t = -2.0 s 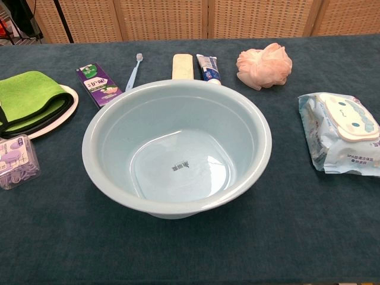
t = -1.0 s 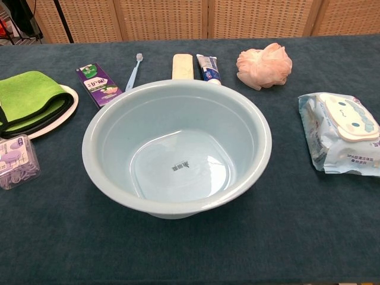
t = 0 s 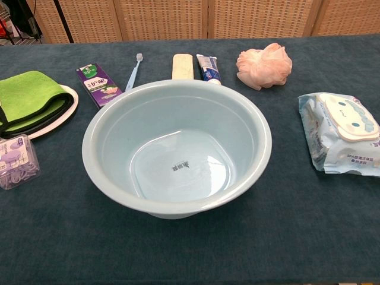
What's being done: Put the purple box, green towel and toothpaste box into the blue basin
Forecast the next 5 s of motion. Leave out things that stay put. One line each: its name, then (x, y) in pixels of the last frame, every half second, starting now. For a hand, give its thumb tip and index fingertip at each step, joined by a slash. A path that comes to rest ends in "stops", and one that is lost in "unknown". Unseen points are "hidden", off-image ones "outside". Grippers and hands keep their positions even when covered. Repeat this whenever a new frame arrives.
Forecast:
clear purple floss box: (15, 162) (15, 162) (15, 162) (15, 162) (17, 160) (23, 153) (26, 131) (26, 66) (90, 49) (143, 69) (159, 125)
five-fingered robot hand: outside outside (0, 157)/(31, 116) (0, 169)/(38, 133) (0, 173)/(45, 138) (0, 166)/(44, 136) (2, 142)/(45, 113) (6, 79)/(42, 48) (73, 64)/(101, 26) (126, 85)/(155, 46) (134, 120)/(171, 64)

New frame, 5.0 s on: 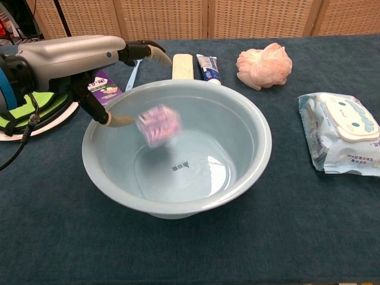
clear purple floss box: (159, 125) (166, 150) stops
green towel with black trim: (31, 102) (31, 102) (31, 102) (31, 102) (31, 102) (31, 102) (31, 102) (31, 102) (31, 101) (31, 99) (29, 81)
five-fingered robot hand: (134, 120)/(171, 64) (99, 118)/(135, 62) (0, 107)/(28, 52) outside outside outside (0, 116)/(13, 69) (0, 125)/(25, 87) (1, 124)/(28, 96) (3, 119)/(26, 105) (3, 85)/(16, 68)

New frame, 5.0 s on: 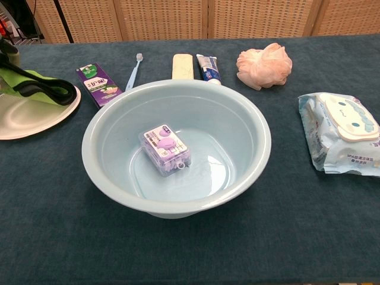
green towel with black trim: (29, 81) (23, 48) (46, 18) (103, 14) (162, 37) (177, 78) (198, 129) stops
five-fingered robot hand: (3, 85)/(16, 68) (0, 48)/(7, 27) (16, 13)/(35, 0) (78, 6)/(96, 0) (133, 32)/(151, 3) (147, 71)/(164, 42) (157, 105)/(187, 50) (134, 85)/(159, 29) (53, 68)/(72, 20) (52, 77)/(78, 37) (66, 87)/(92, 55)

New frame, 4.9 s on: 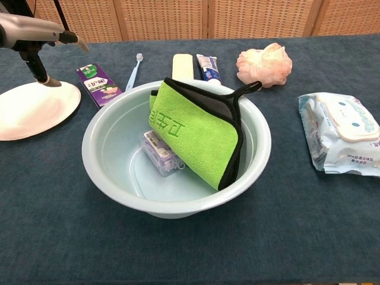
green towel with black trim: (198, 129) (198, 129) (198, 129) (198, 129) (198, 129) (198, 129) (198, 129) (198, 129) (196, 132) (192, 134) (192, 134)
purple toothpaste box: (101, 88) (101, 88) (109, 85) (115, 77) (116, 61) (130, 33) (158, 12) (196, 24) (205, 72) (200, 137) (200, 137)
five-fingered robot hand: (61, 84)/(88, 51) (85, 98)/(109, 69) (99, 97)/(121, 70) (108, 85)/(121, 64) (108, 71)/(119, 49) (118, 44)/(131, 16) (146, 21)/(166, 0) (168, 42)/(201, 7) (172, 82)/(211, 38) (162, 96)/(210, 48) (130, 62)/(170, 8)

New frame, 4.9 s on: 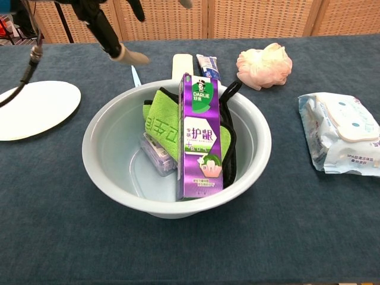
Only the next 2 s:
five-fingered robot hand: (149, 61)/(190, 7) (56, 70)/(90, 12) outside outside outside

